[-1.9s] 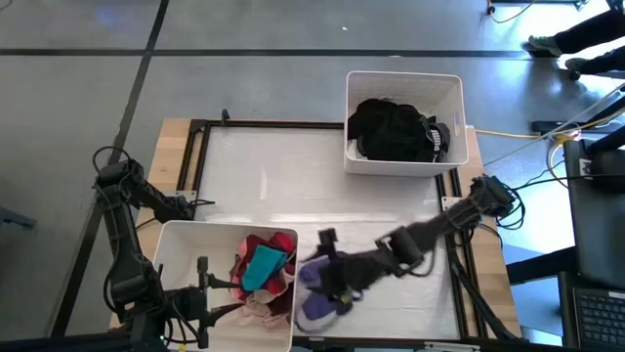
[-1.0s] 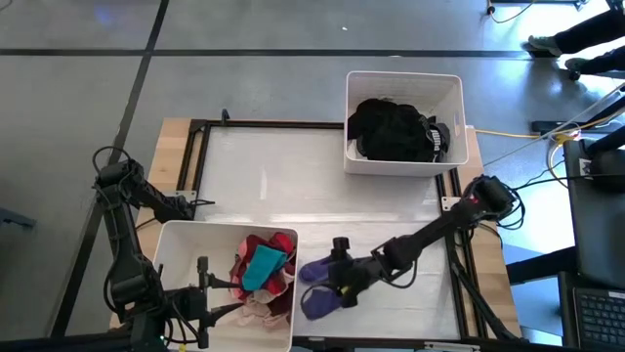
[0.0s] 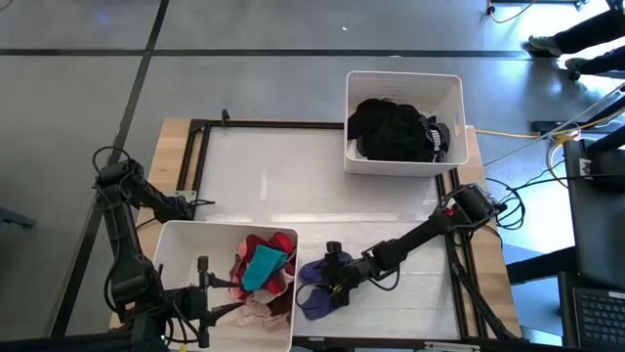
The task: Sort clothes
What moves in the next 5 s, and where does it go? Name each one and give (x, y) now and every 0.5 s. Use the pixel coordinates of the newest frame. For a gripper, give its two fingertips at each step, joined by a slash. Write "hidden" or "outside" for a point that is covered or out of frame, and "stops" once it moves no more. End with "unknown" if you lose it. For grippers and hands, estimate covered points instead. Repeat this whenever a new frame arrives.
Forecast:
purple sock 1: (319, 271) (320, 268) (317, 262) (313, 255) (298, 246) (271, 242) (256, 249) (240, 275) (226, 286) stops
robot's right gripper: (315, 285)/(314, 268) (317, 277)/(316, 276) (320, 266)/(320, 266) (317, 256)/(317, 255) (303, 248)/(303, 247) (280, 246)/(279, 244) (257, 255)/(257, 254) (259, 270)/(256, 255) (302, 289)/(296, 268) (336, 302)/(333, 284) (334, 294)/(331, 278)

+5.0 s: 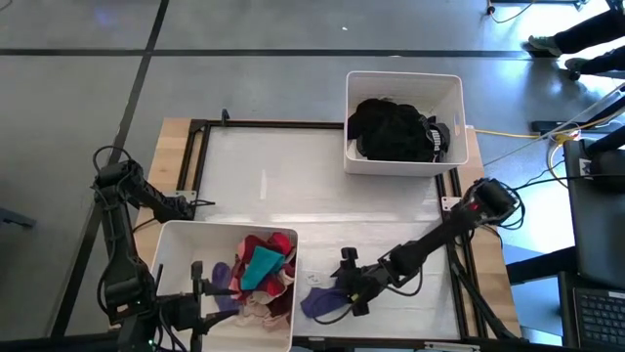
purple sock 2: (325, 299) (323, 298) (321, 288) (312, 280) (302, 272) (272, 275) (245, 287) (246, 317) (252, 330) stops
robot's left gripper: (240, 294)/(240, 310) (240, 293)/(240, 309) (240, 293)/(240, 309) (240, 293)/(240, 309) (240, 293)/(240, 309) (242, 291)/(242, 307) (242, 272)/(245, 288) (245, 269)/(246, 285) (238, 198)/(242, 210) (262, 198)/(263, 200) (263, 191)/(263, 191)
robot's right gripper: (334, 294)/(331, 278) (328, 294)/(326, 280) (329, 285)/(328, 283) (328, 273)/(328, 273) (315, 263)/(315, 263) (280, 267)/(280, 266) (254, 278)/(253, 275) (272, 285)/(266, 262) (319, 260)/(317, 244) (349, 235)/(349, 225) (355, 249)/(354, 240)

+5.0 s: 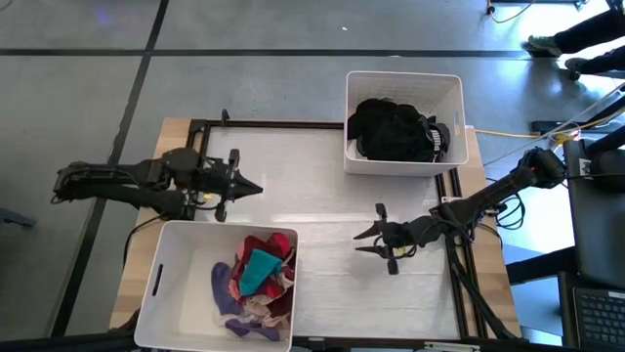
robot's left gripper: (263, 191)/(263, 191) (251, 192)/(251, 192) (250, 194)/(250, 194) (247, 191)/(247, 191) (244, 180)/(244, 181) (249, 196)/(249, 196) stops
robot's right gripper: (355, 249)/(354, 240) (359, 236)/(359, 235) (370, 209)/(370, 208) (387, 196)/(387, 195) stops

